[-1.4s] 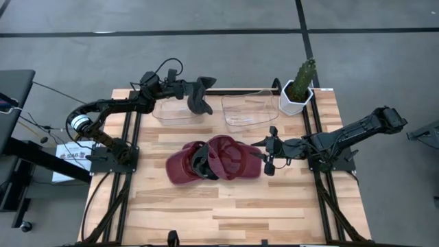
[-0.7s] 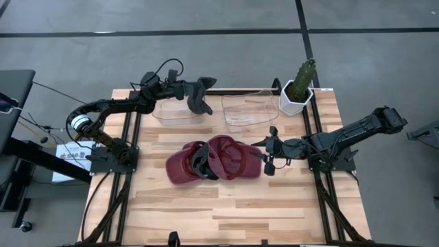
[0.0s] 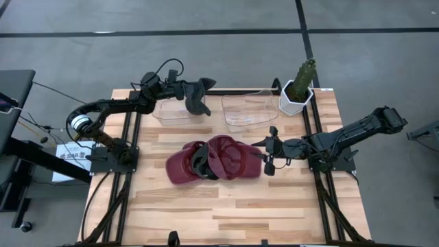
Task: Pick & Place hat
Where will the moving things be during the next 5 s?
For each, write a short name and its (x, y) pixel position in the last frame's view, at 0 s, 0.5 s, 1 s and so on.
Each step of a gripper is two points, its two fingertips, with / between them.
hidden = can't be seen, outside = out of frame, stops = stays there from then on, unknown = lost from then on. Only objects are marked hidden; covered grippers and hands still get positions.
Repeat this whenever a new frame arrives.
robot's left gripper: (201, 85)/(201, 87) (201, 88)/(202, 89) (200, 87)/(200, 89) (198, 86)/(198, 88) (196, 89)/(197, 91) (186, 86)/(188, 89) (178, 93)/(182, 97) (195, 134)/(197, 140) (195, 150)/(197, 157) (197, 147)/(198, 155) (198, 146)/(200, 154)
robot's right gripper: (250, 152)/(251, 146) (250, 152)/(251, 146) (250, 152)/(251, 146) (251, 153)/(252, 146) (251, 153)/(252, 146) (251, 153)/(252, 146) (251, 153)/(252, 146) (252, 153)/(253, 146) (258, 145)/(261, 139) (257, 148)/(259, 142) (256, 150)/(257, 145)

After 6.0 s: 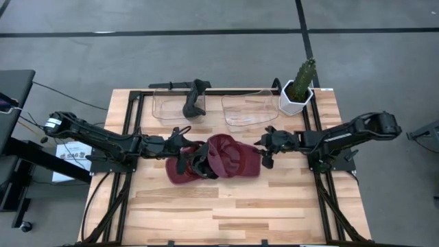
robot's left gripper: (199, 145)/(201, 152) (200, 144)/(201, 152) (200, 144)/(201, 152) (200, 144)/(201, 152) (200, 144)/(201, 152) (200, 144)/(201, 152) (200, 144)/(201, 152) (201, 147)/(201, 155) (198, 153)/(199, 162) (199, 152)/(200, 155) (199, 135)/(199, 135)
robot's right gripper: (253, 150)/(254, 145) (252, 155)/(252, 150) (252, 152)/(252, 151) (253, 154)/(253, 153) (257, 153)/(258, 153) (259, 152)/(259, 152) (260, 143)/(260, 143) (263, 147)/(263, 147) (261, 152)/(261, 152) stops

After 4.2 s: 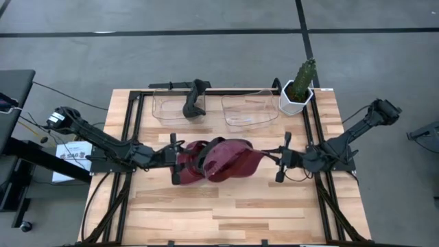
maroon baseball cap: (231, 160) (231, 160) (230, 161) (229, 156) (230, 147) (230, 144) (230, 142) (230, 141) (231, 140) (229, 144) (228, 151)
robot's left gripper: (198, 153)/(199, 160) (202, 145)/(202, 145) (196, 126)/(196, 126) (203, 119)/(203, 119) (215, 113)/(215, 113) (209, 98)/(209, 98) (200, 90)/(200, 90) (195, 89)/(195, 89) (192, 107)/(192, 107) (200, 153)/(200, 154) (206, 178)/(206, 178)
robot's right gripper: (261, 151)/(261, 151) (259, 151)/(259, 151) (258, 152)/(258, 152) (257, 149)/(257, 148) (255, 139)/(255, 139) (255, 142)/(255, 142) (256, 140)/(256, 140) (257, 139)/(257, 139) (257, 138)/(257, 138) (256, 140)/(256, 140) (254, 146)/(254, 145)

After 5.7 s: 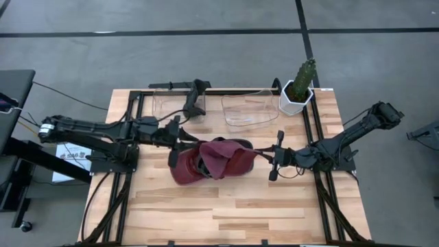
maroon baseball cap: (227, 159) (228, 159) (228, 159) (228, 159) (228, 159) (228, 159) (228, 158) (227, 155) (223, 151) (215, 147) (216, 127)
robot's left gripper: (199, 141)/(199, 145) (200, 146)/(199, 152) (202, 143)/(202, 148) (203, 142)/(203, 147) (203, 143)/(202, 149) (207, 143)/(206, 149) (207, 141)/(207, 141) (208, 143)/(208, 143) (208, 142)/(208, 142) (208, 136)/(208, 136) (207, 113)/(207, 113)
robot's right gripper: (254, 151)/(254, 151) (254, 151)/(254, 151) (254, 151)/(254, 150) (254, 151)/(254, 151) (254, 150)/(254, 150) (254, 150)/(254, 150) (254, 151)/(254, 150) (254, 151)/(254, 149) (254, 151)/(256, 145) (257, 146)/(260, 139) (267, 159)/(268, 153)

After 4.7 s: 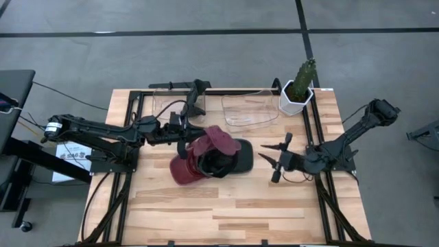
maroon baseball cap: (215, 143) (217, 117) (235, 106) (243, 100) (239, 109) (233, 133) (223, 160) (210, 178) (230, 170) (227, 140) (224, 111)
robot's left gripper: (208, 129)/(208, 130) (214, 108)/(215, 108) (240, 95)/(240, 95) (239, 83)/(239, 83) (243, 94)/(243, 94) (243, 105)/(243, 105) (225, 144)/(225, 144) (220, 168)/(219, 169) (234, 155)/(234, 155) (235, 119)/(235, 120) (222, 95)/(222, 95)
robot's right gripper: (259, 153)/(261, 147) (272, 156)/(273, 150) (274, 150)/(275, 145) (278, 140)/(280, 135) (276, 142)/(278, 137) (273, 141)/(275, 136) (267, 143)/(269, 137) (257, 154)/(257, 148) (248, 153)/(248, 147) (244, 154)/(244, 148) (248, 138)/(250, 133)

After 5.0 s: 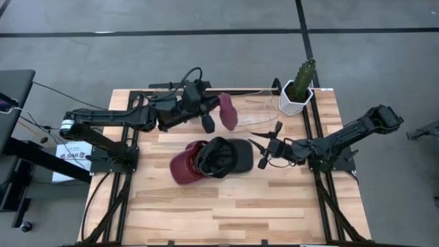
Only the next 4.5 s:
maroon baseball cap: (224, 111) (228, 114) (231, 116) (235, 119) (238, 124) (242, 128) (243, 128) (243, 125) (244, 122) (248, 126)
robot's left gripper: (222, 95)/(222, 95) (227, 95)/(227, 96) (230, 101)/(230, 102) (231, 103)/(231, 103) (234, 113)/(235, 113) (242, 119)/(242, 119) (240, 127)/(240, 130) (232, 113)/(234, 120) (224, 124)/(225, 131) (217, 139)/(218, 145)
robot's right gripper: (248, 138)/(250, 133) (248, 135)/(250, 130) (249, 134)/(252, 129) (249, 136)/(251, 131) (249, 133)/(252, 128) (253, 128)/(253, 128) (253, 129)/(253, 129) (253, 127)/(253, 127) (255, 123)/(255, 123) (256, 129)/(256, 129)

